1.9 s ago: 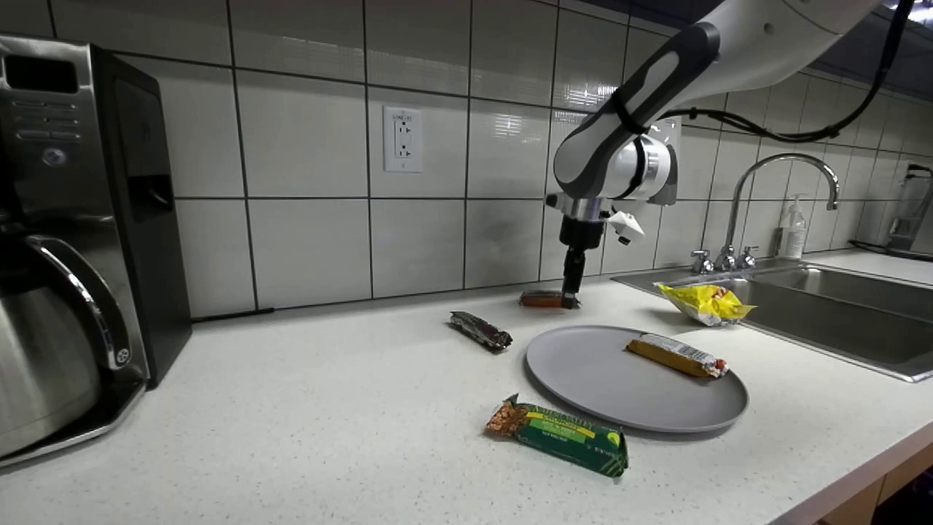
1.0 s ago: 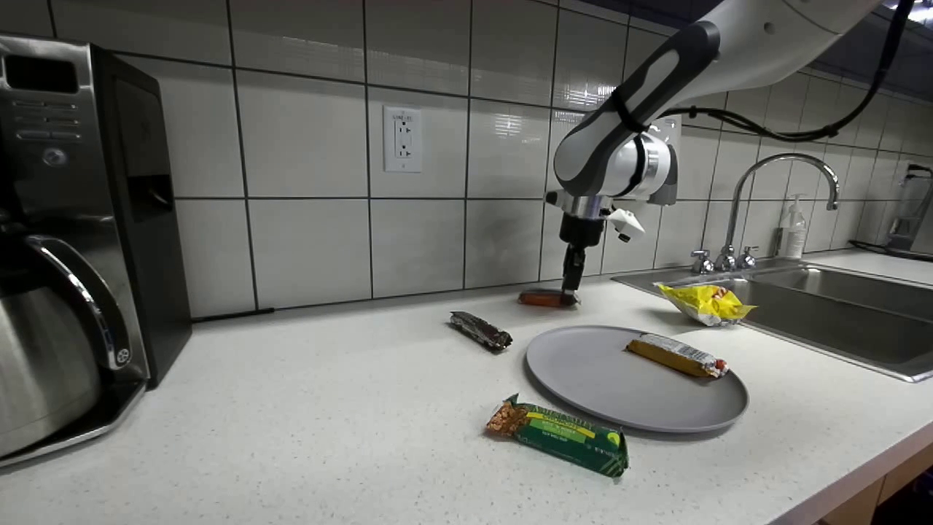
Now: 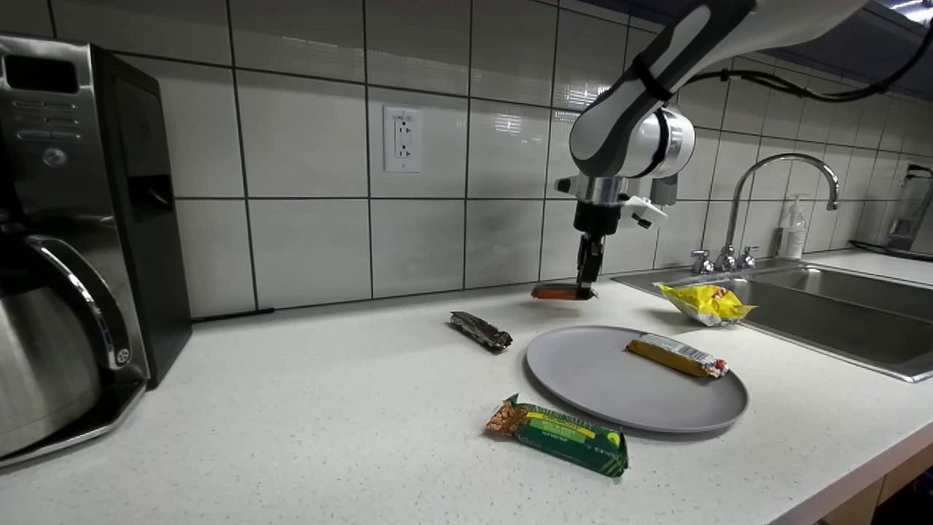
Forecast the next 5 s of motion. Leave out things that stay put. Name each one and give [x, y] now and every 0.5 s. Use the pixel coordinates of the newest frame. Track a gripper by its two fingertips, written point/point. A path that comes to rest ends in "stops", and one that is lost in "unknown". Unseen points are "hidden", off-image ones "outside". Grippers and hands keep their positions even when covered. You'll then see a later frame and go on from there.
orange snack bar: [563, 292] [577, 293] [591, 298] [604, 306] [613, 327] [604, 336] [596, 341] stops
gripper: [581, 290]/[583, 298] [594, 292]/[598, 300] [609, 296]/[615, 304] [622, 302]/[630, 311] [633, 323]/[642, 332] [624, 330]/[634, 340] [611, 322]/[624, 338] [607, 301]/[626, 323] [608, 295]/[624, 316] stops

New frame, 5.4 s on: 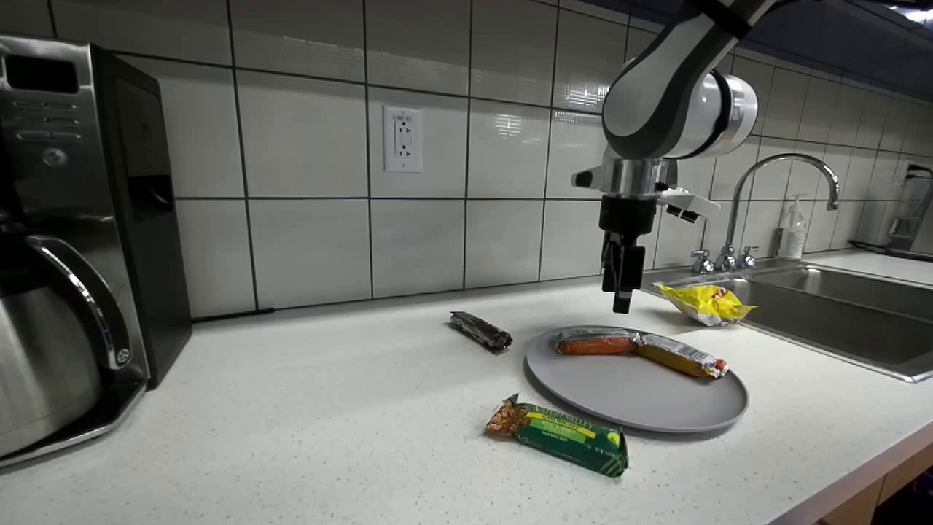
gripper: [607, 292]/[622, 312] [605, 293]/[619, 313] [577, 284]/[579, 307] [555, 286]/[546, 309] [532, 292]/[516, 315] [505, 299]/[487, 322] [486, 294]/[467, 317] [482, 313]/[460, 337] [480, 320]/[461, 341] [471, 329]/[465, 336] [474, 326]/[470, 332]

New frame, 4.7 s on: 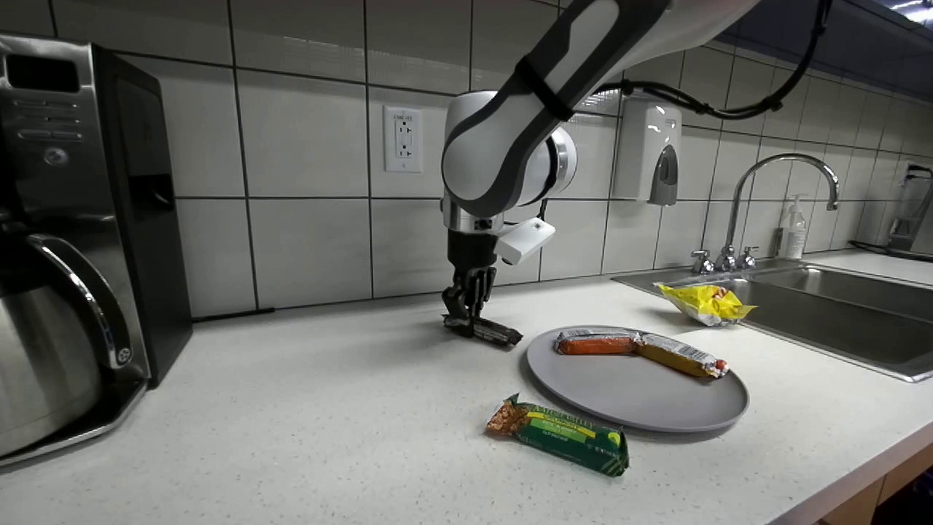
dark brown snack bar: [483, 330] [488, 315] [502, 306] [531, 310] [583, 327] [598, 343] [596, 356] stops
gripper: [472, 330]/[467, 335] [477, 318]/[473, 323] [489, 308]/[485, 313] [515, 315]/[514, 321] [566, 332]/[569, 338] [580, 348]/[584, 354] [578, 335]/[590, 356] [574, 307]/[588, 340] [564, 304]/[570, 339] [545, 323]/[540, 366] [551, 350]/[540, 400]

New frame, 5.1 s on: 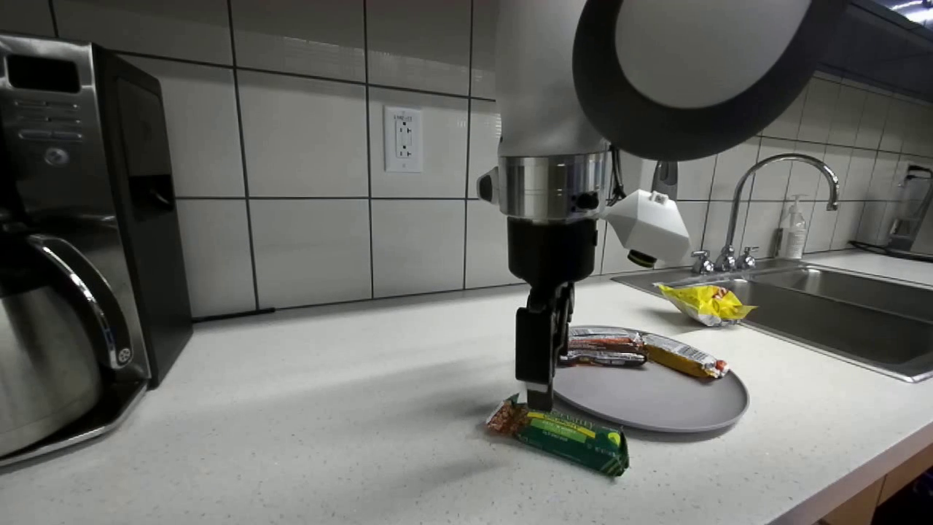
green granola bar: [558, 436] [558, 436] [558, 436] [558, 436] [558, 436] [556, 436] [553, 417] [570, 386] [602, 372] [624, 370] [631, 388]
gripper: [553, 354]/[541, 405] [562, 382]/[549, 439] [558, 395]/[540, 452] [557, 403]/[537, 460] [552, 410]/[535, 456] [546, 423]/[536, 449] [539, 406]/[529, 431] [552, 371]/[543, 393] [593, 362]/[591, 383] [614, 361]/[616, 381] [615, 352]/[618, 385]

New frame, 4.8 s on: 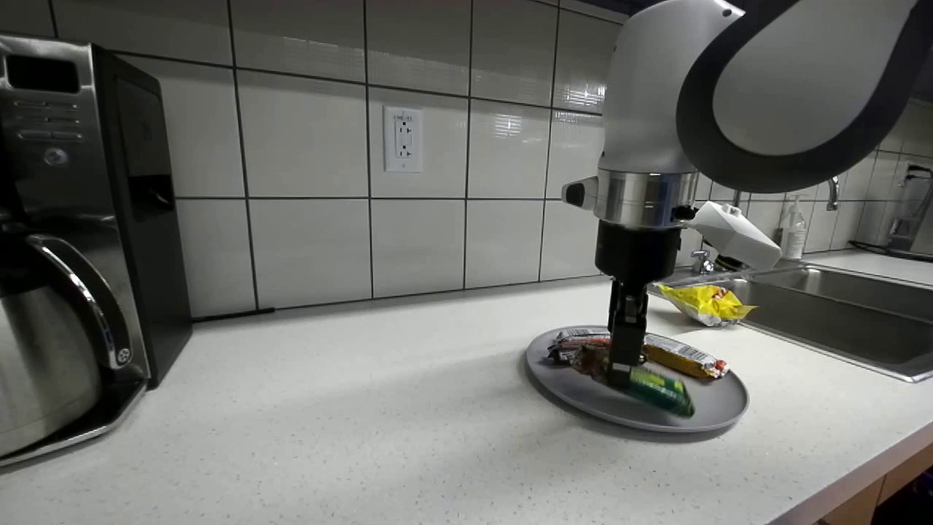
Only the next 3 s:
gripper: [615, 360]/[617, 383] [614, 340]/[618, 383] [618, 323]/[615, 364] [633, 285]/[623, 320] [659, 252]/[645, 284] [699, 242]/[680, 274] [709, 242]/[689, 274]

